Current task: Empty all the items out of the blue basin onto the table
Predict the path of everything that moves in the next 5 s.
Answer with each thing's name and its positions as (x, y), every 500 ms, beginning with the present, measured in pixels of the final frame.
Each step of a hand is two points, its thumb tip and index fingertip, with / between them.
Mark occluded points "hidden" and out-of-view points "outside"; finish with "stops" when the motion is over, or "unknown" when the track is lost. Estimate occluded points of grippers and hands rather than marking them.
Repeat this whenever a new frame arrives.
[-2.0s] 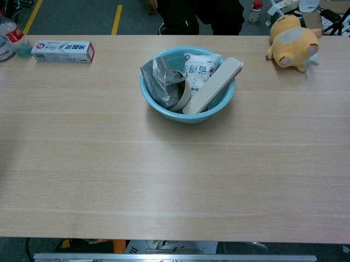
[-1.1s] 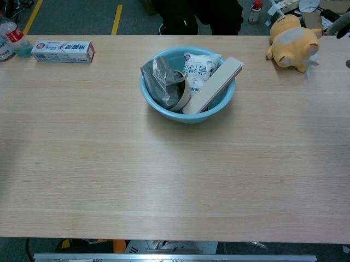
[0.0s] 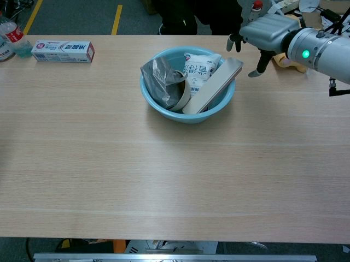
long white case: (213, 87) (213, 87) (213, 87) (212, 89) (216, 83) (259, 35) (286, 23) (275, 38) (254, 47) (252, 54) (244, 56)
right robot hand: (249, 75)/(229, 50) (234, 77)/(215, 55) (236, 82)/(217, 62) (234, 82)/(222, 67) (237, 75)/(226, 60) (284, 30)/(273, 10) (309, 18)/(300, 4) (298, 36)/(293, 15) (276, 46)/(272, 25) (272, 54)/(269, 34) (262, 59)/(260, 37)

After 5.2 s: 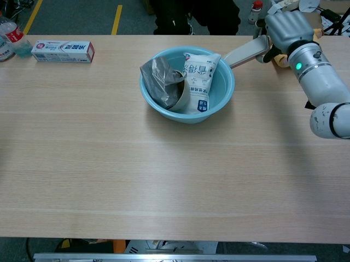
blue plastic basin: (187, 85) (187, 85) (187, 85) (187, 85) (187, 85) (187, 85) (187, 85) (187, 87) (186, 92) stops
long white case: (240, 55) (234, 60) (231, 73) (231, 73) (231, 73) (231, 73) (231, 73) hidden (231, 73) stops
white milk pouch: (197, 83) (197, 83) (197, 83) (197, 83) (197, 83) (197, 83) (197, 84) (197, 89) (196, 96) (196, 98) (194, 99)
small beige bowl: (176, 91) (176, 91) (176, 91) (176, 91) (176, 91) (176, 91) (176, 91) (175, 93) (173, 99) (173, 101) (172, 101)
gray garbage bag roll: (162, 82) (162, 82) (162, 82) (162, 82) (162, 82) (162, 82) (162, 82) (163, 84) (161, 88) stops
right robot hand: (257, 59)/(255, 37) (256, 61)/(249, 28) (252, 69)/(238, 28) (222, 79)/(193, 29) (215, 83)/(182, 39) (217, 84)/(182, 48) (213, 84)/(176, 56) (213, 92)/(176, 69) (215, 97)/(176, 73) (214, 98)/(176, 74) (210, 98)/(177, 78)

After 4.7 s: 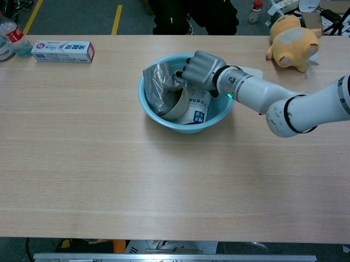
blue plastic basin: (186, 93) (184, 95) (182, 94) (181, 93) (180, 93) (180, 93) (180, 93) (180, 93) (179, 95) (179, 95) (173, 87)
white milk pouch: (196, 98) (193, 100) (196, 89) (229, 50) (278, 56) (270, 103) (274, 108) stops
small beige bowl: (173, 100) (171, 102) (170, 101) (169, 101) (172, 103) (177, 108) (177, 108) (177, 108) (176, 110) (172, 110) (170, 93)
gray garbage bag roll: (162, 89) (158, 91) (154, 94) (153, 94) (155, 94) (165, 98) (165, 98) (165, 98) (163, 100) (161, 99) (159, 80)
right robot hand: (213, 98)/(176, 76) (208, 98)/(178, 80) (210, 81)/(189, 65) (247, 44)/(232, 23) (296, 55)/(285, 35) (287, 90)/(254, 50) (259, 85)/(221, 40) (208, 115)/(167, 86) (196, 117)/(157, 91) (187, 116)/(164, 101) (183, 107)/(167, 89)

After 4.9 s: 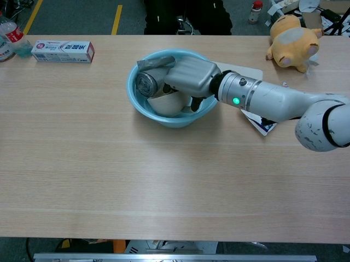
small beige bowl: (168, 99) (178, 74) (205, 111) (210, 129) (216, 147) (227, 158) (226, 147) (231, 152) stops
gray garbage bag roll: (159, 77) (161, 89) (161, 87) (161, 87) (161, 87) (161, 87) (161, 87) (162, 89) (166, 96) (166, 97) (162, 92)
right robot hand: (183, 110)/(166, 93) (184, 100)/(176, 77) (212, 136)/(200, 112) (224, 142)/(194, 120) (228, 138)/(184, 117) (204, 103)/(164, 75) (183, 96)/(149, 68) (175, 98)/(143, 73) (178, 103)/(149, 85) (177, 103)/(154, 89) (172, 96)/(153, 85)

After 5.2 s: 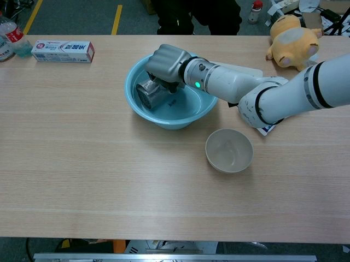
blue plastic basin: (172, 89) (172, 89) (172, 89) (174, 91) (174, 91) (174, 91) (174, 91) (174, 91) (174, 91) (169, 92) (160, 94)
gray garbage bag roll: (160, 88) (164, 92) (166, 94) (168, 98) (167, 102) (166, 92) (202, 47) (271, 44) (264, 76) (242, 85) (235, 89)
right robot hand: (170, 92)/(153, 82) (174, 90)/(158, 81) (179, 93)/(153, 76) (182, 100)/(155, 83) (178, 105)/(153, 91) (178, 97)/(150, 78) (219, 55)/(187, 29) (286, 54)/(257, 26) (275, 84)/(249, 64) (252, 93)/(227, 73) (246, 97)/(220, 76)

